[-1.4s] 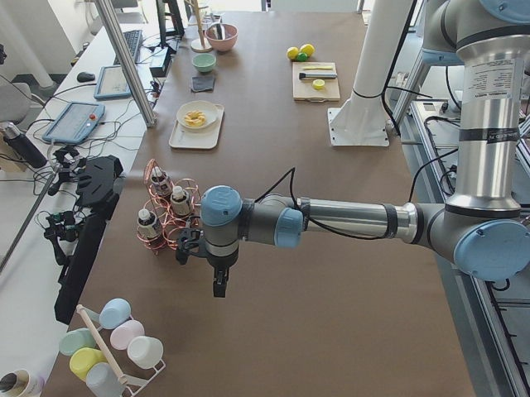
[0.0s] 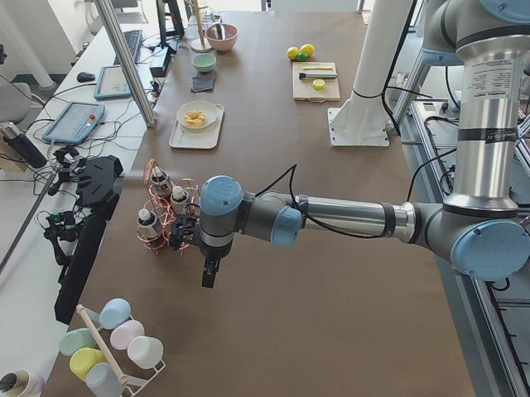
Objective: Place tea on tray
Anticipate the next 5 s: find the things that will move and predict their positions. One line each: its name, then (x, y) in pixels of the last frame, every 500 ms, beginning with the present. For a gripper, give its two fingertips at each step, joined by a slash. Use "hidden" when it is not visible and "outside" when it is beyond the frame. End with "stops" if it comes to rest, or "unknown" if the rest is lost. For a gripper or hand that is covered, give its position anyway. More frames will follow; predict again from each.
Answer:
robot's left gripper: (210, 284)/(217, 254) (204, 281)/(213, 252) (197, 270)/(210, 243) (201, 257)/(215, 230) (195, 233)/(206, 207) (195, 214)/(204, 190) (186, 206)/(195, 183) (184, 195)/(193, 175) (178, 195)/(189, 177) (166, 198)/(178, 181) (165, 198)/(177, 181)

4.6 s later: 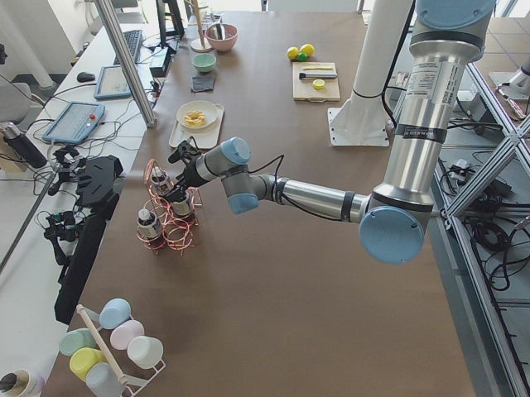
tea bottle with white cap: (182, 205) (182, 205) (182, 205) (183, 206) (183, 207) (181, 205) (179, 202) (179, 193) (183, 178) (191, 158) (207, 133)
robot's left gripper: (165, 198)/(177, 181) (165, 199)/(177, 181) (166, 198)/(177, 180) (168, 199)/(178, 181) (169, 198)/(176, 185) (171, 195)/(175, 188) (171, 191)/(175, 184) (160, 183)/(164, 175) (162, 160)/(167, 152) (170, 143)/(174, 136) (190, 114)/(194, 107)

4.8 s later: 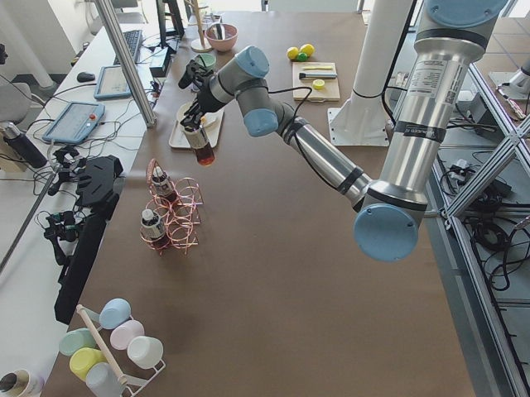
tea bottle with white cap: (199, 143) (224, 111) (241, 104) (255, 100) (257, 103) (258, 106) (259, 109) stops
robot's left gripper: (181, 126)/(185, 119) (212, 92)/(216, 86) (238, 79)/(242, 75) (249, 82)/(253, 79) (250, 88)/(254, 85) (254, 89)/(257, 86) (254, 91)/(258, 88) (254, 91)/(258, 88) (253, 92)/(260, 87) (249, 86)/(260, 77) (228, 101)/(240, 90)

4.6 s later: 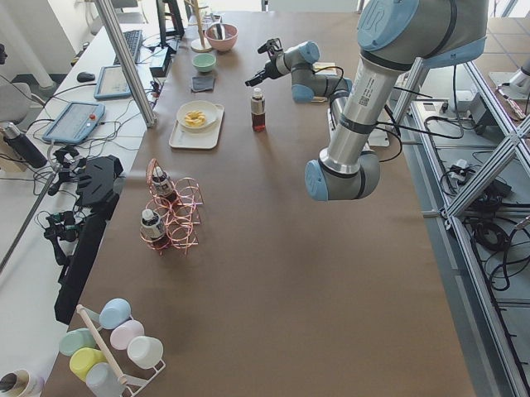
robot's left gripper: (247, 86)/(258, 77) (223, 106)/(236, 95) (203, 156)/(219, 142) (207, 215)/(222, 197) (214, 262)/(227, 240) (221, 271)/(231, 245) (225, 270)/(234, 243) (224, 267)/(233, 240) stops
robot's right gripper: (262, 4)/outside (261, 4)/outside (262, 4)/outside (262, 5)/outside (262, 5)/outside (262, 5)/outside (258, 6)/outside (243, 25)/(243, 17) (236, 55)/(236, 48) (253, 67)/(252, 60) (269, 84)/(266, 74)

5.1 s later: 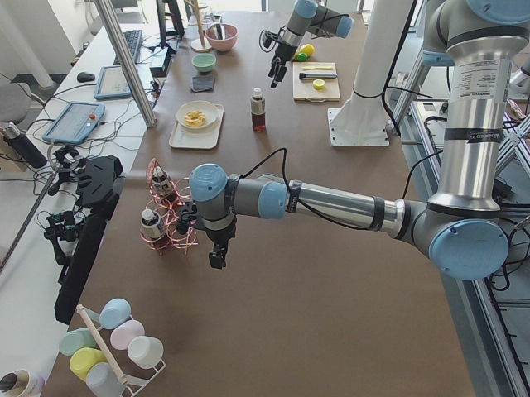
tea bottle with white cap: (258, 111) (258, 111) (258, 111) (258, 111) (258, 111) (258, 111) (258, 111) (258, 111) (250, 106) (238, 100) (224, 101)
robot's right gripper: (270, 87)/(267, 77) (262, 94)/(260, 83) (256, 94)/(255, 83) (255, 95)/(255, 84) (255, 96)/(255, 85) (256, 96)/(255, 85) (255, 97)/(254, 87) (253, 96)/(252, 89) (251, 93)/(251, 89) (236, 82)/(236, 78) (207, 80)/(208, 75)

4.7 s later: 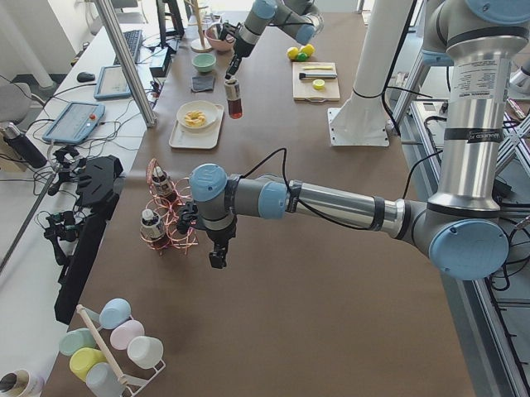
tea bottle with white cap: (234, 97) (218, 105) (202, 113) (188, 120) stops
robot's left gripper: (223, 265)/(232, 238) (224, 266)/(232, 239) (224, 267)/(233, 240) (224, 267)/(233, 241) (223, 267)/(232, 240) (223, 267)/(231, 240) (222, 267)/(231, 240) (222, 267)/(231, 240) (222, 266)/(231, 240) (220, 264)/(229, 238) (214, 258)/(224, 232)
robot's right gripper: (224, 79)/(225, 75) (196, 84)/(198, 80) (181, 99)/(183, 94) (177, 103)/(179, 99) (177, 104)/(180, 99) (179, 106)/(181, 101) (180, 107)/(182, 102) (180, 111)/(185, 101) (176, 106)/(182, 93) (177, 85)/(184, 73) (200, 51)/(204, 40)

